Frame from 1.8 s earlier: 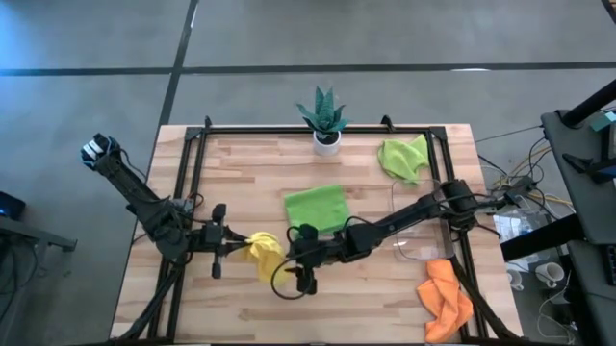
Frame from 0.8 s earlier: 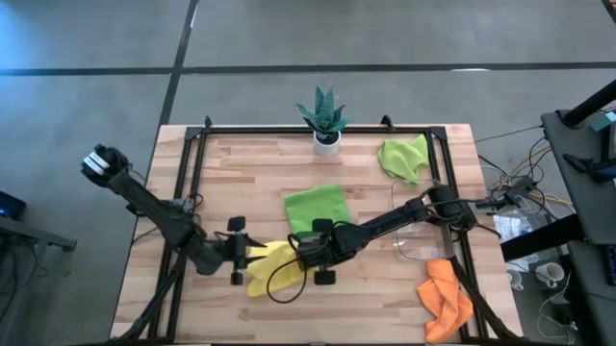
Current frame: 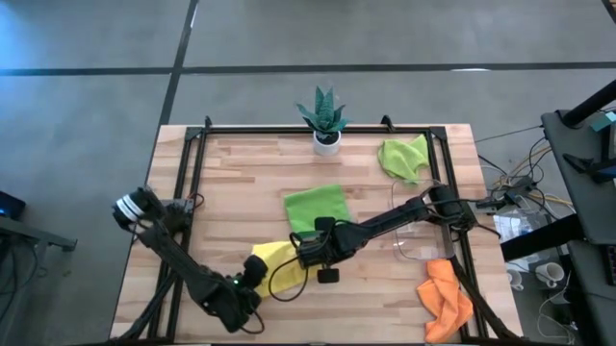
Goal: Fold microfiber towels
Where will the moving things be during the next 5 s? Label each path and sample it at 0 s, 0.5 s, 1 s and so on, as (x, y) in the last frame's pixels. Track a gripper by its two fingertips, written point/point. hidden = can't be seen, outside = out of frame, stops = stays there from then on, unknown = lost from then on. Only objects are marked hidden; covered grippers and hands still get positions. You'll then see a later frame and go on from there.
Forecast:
yellow microfiber towel: (282, 267) (284, 265) (292, 277) (304, 275) (309, 262) (309, 250) (310, 244) (314, 259) (318, 273) stops
robot's left gripper: (265, 275)/(262, 280) (273, 266)/(272, 267) (267, 271)/(267, 271) (266, 259)/(266, 259) (275, 237)/(275, 237) (273, 247)/(273, 247) (271, 283)/(271, 283) (286, 269)/(286, 269) (283, 253)/(283, 254) (291, 238)/(293, 248) (299, 248)/(301, 258)
robot's right gripper: (320, 250)/(320, 250) (321, 251)/(321, 251) (332, 260)/(332, 260) (353, 255)/(353, 255) (347, 207)/(347, 207) (343, 246)/(343, 246) (358, 255)/(358, 255) (349, 235)/(349, 235) (343, 226)/(343, 226) stops

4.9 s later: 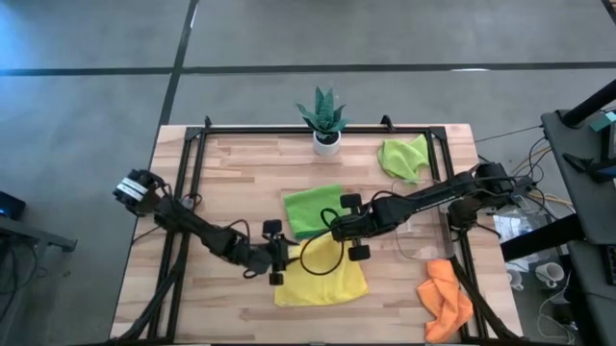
yellow microfiber towel: (319, 274) (319, 274) (316, 268) (310, 254) (307, 252) (306, 259) stops
robot's left gripper: (299, 245)/(300, 256) (302, 244)/(303, 254) (301, 246)/(301, 247) (279, 218)/(279, 218) (272, 215)/(272, 215) (273, 235)/(273, 235) (269, 254)/(269, 254) (269, 267)/(269, 267) (268, 272)/(268, 272) (264, 271)/(261, 281) (279, 252)/(279, 263)
robot's right gripper: (343, 229)/(343, 229) (343, 230)/(343, 230) (344, 231)/(344, 231) (342, 221)/(342, 221) (339, 227)/(339, 227) (343, 246)/(343, 246) (337, 273)/(337, 273) (336, 280)/(336, 280) (333, 289)/(333, 281) (345, 275)/(345, 264) (345, 278)/(344, 267)

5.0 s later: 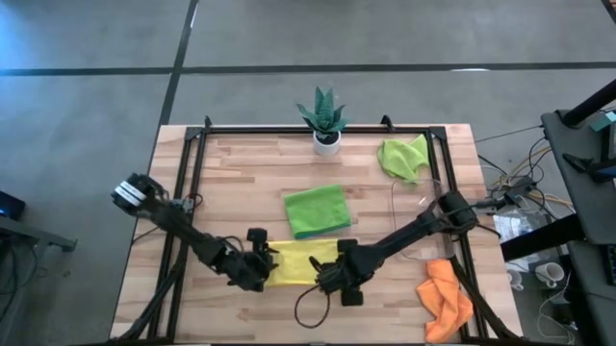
yellow microfiber towel: (308, 263) (310, 261) (312, 263) (312, 268) (312, 274) (312, 274) (312, 274) (312, 275) (313, 275) (330, 270) (331, 270)
robot's left gripper: (279, 252)/(279, 263) (280, 258)/(279, 269) (289, 268)/(289, 279) (290, 275)/(290, 287) (289, 261)/(291, 274) (288, 270)/(290, 282) (288, 270)/(291, 280) (291, 268)/(294, 279) (290, 276)/(291, 288) (300, 268)/(302, 279) (324, 245)/(325, 256)
robot's right gripper: (345, 278)/(344, 267) (358, 262)/(357, 251) (335, 242)/(337, 232) (333, 248)/(335, 237) (336, 260)/(342, 247) (348, 260)/(357, 250) (343, 258)/(353, 251) (339, 263)/(350, 255) (344, 261)/(346, 260) (362, 251)/(362, 251) (361, 252)/(361, 251)

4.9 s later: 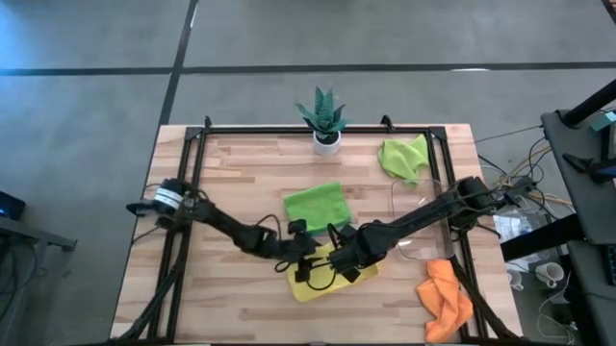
yellow microfiber towel: (331, 270) (332, 269) (334, 266) (331, 264) (325, 266) (321, 270) stops
robot's left gripper: (321, 246)/(323, 257) (325, 245)/(325, 256) (312, 242)/(313, 253) (300, 246)/(303, 256) (302, 246)/(304, 256) (300, 245)/(303, 256) (293, 270)/(295, 281) (295, 269)/(298, 280) (292, 269)/(294, 280) (276, 279)/(277, 290) (299, 264)/(300, 276)
robot's right gripper: (361, 252)/(361, 252) (359, 250)/(359, 249) (363, 243)/(363, 243) (349, 245)/(349, 245) (334, 255)/(334, 254) (321, 264)/(321, 264) (315, 266)/(315, 266) (308, 272)/(308, 272) (296, 279)/(300, 272) (307, 280)/(311, 269) (331, 276)/(334, 265)

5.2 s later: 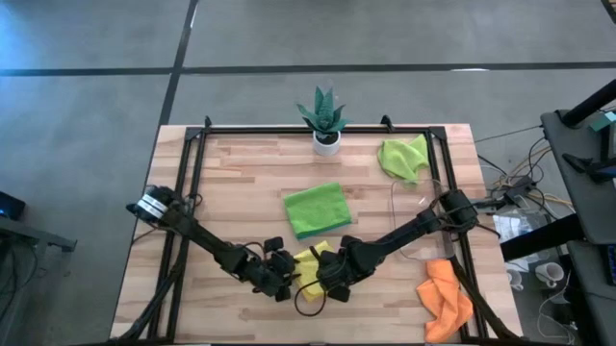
yellow microfiber towel: (319, 272) (321, 271) (323, 271) (323, 272) (321, 272) (329, 247) (330, 214) (327, 215) (324, 211) (322, 209) (320, 208)
robot's left gripper: (298, 262)/(300, 273) (302, 264)/(304, 276) (306, 267)/(308, 278) (305, 273)/(306, 284) (305, 268)/(305, 279) (292, 237)/(294, 248) (288, 221)/(292, 231) (298, 223)/(301, 233) stops
robot's right gripper: (339, 276)/(342, 265) (339, 270)/(344, 259) (338, 271)/(345, 263) (333, 264)/(340, 257) (337, 264)/(338, 263) (341, 233)/(341, 232) (328, 200)/(328, 200) (326, 202)/(326, 202) (315, 192)/(315, 192) (311, 193)/(311, 193) (313, 188)/(313, 188)

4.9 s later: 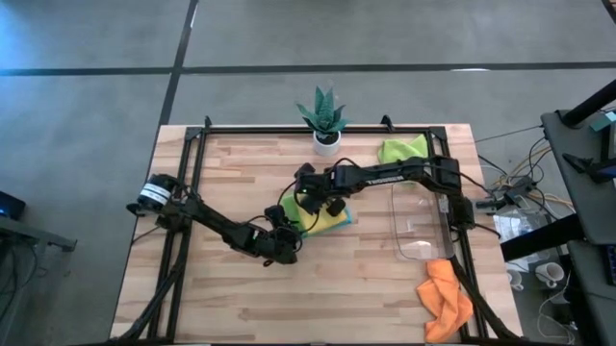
yellow microfiber towel: (321, 208) (320, 208) (319, 207) (319, 207) (319, 207) (319, 207) (319, 207) (320, 208) (320, 207) (306, 204) (271, 199)
folded green towel: (315, 209) (315, 209) (315, 209) (315, 209) (315, 209) (315, 209) (316, 209) (317, 210) (317, 210) (303, 208) (269, 203)
folded blue towel: (319, 212) (319, 212) (319, 212) (319, 212) (319, 212) (319, 212) (319, 213) (319, 213) (319, 213) (305, 210) (271, 205)
robot's left gripper: (298, 221)/(301, 231) (298, 221)/(301, 231) (300, 219)/(303, 229) (307, 207)/(311, 217) (309, 213)/(312, 223) (308, 213)/(312, 223) (304, 191)/(308, 200) (299, 198)/(303, 207) (293, 193)/(297, 202) (305, 207)/(308, 216) (256, 203)/(262, 211)
robot's right gripper: (312, 190)/(312, 190) (310, 200)/(308, 198) (331, 196)/(328, 190) (348, 217)/(347, 213) (332, 210)/(331, 207) (345, 209)/(344, 206) (336, 216)/(335, 213) (322, 189)/(322, 186) (318, 181)/(318, 178) (337, 214)/(336, 210) (339, 229)/(339, 224)

